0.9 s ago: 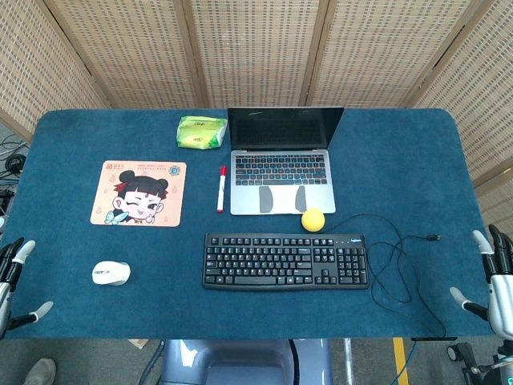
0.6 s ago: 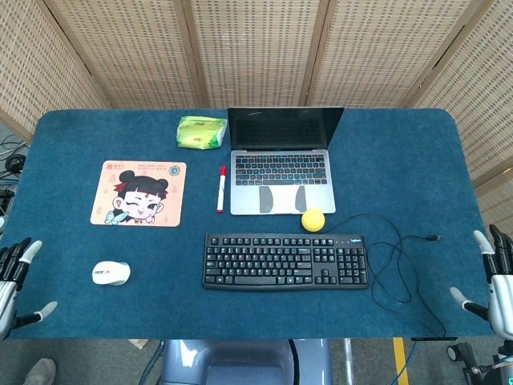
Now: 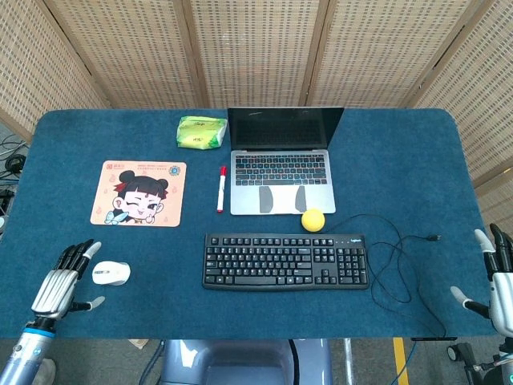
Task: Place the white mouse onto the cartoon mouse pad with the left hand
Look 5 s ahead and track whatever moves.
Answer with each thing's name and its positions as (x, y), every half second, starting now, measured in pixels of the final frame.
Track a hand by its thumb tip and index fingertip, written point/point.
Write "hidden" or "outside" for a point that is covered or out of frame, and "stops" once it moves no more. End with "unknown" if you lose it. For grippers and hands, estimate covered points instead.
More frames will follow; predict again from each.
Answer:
white computer mouse: (111, 274) (111, 274) (114, 263) (119, 255) (126, 253) (126, 253) (126, 253) (127, 253) (116, 240) (113, 234) (114, 240)
left robot hand: (103, 298)/(99, 243) (106, 290)/(101, 237) (105, 274)/(98, 221) (106, 252)/(99, 201) (127, 233)/(125, 184) (155, 239)/(158, 185) (148, 268)/(150, 213) (141, 265)/(135, 213) (122, 252)/(109, 203) (120, 249)/(110, 203) (124, 249)/(118, 224)
right robot hand: (452, 288)/(476, 230) (454, 287)/(479, 230) (458, 286)/(484, 229) (460, 284)/(488, 228) (466, 282)/(495, 226) stops

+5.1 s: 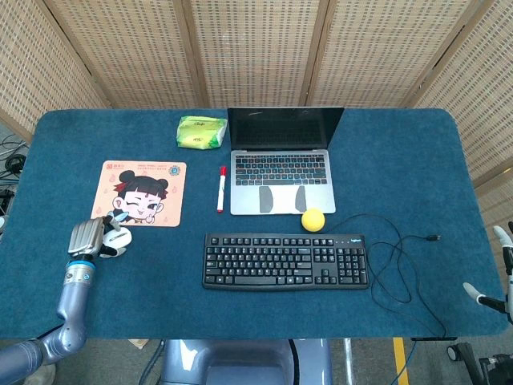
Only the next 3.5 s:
white computer mouse: (115, 241) (107, 225) (112, 201) (127, 198) (137, 197) stops
left robot hand: (124, 249)/(119, 229) (119, 228)/(109, 211) (123, 200)/(111, 188) (139, 196)/(127, 185) (150, 194)/(132, 178) (150, 184)/(118, 147) (122, 208)/(97, 158) (86, 255)/(68, 196)

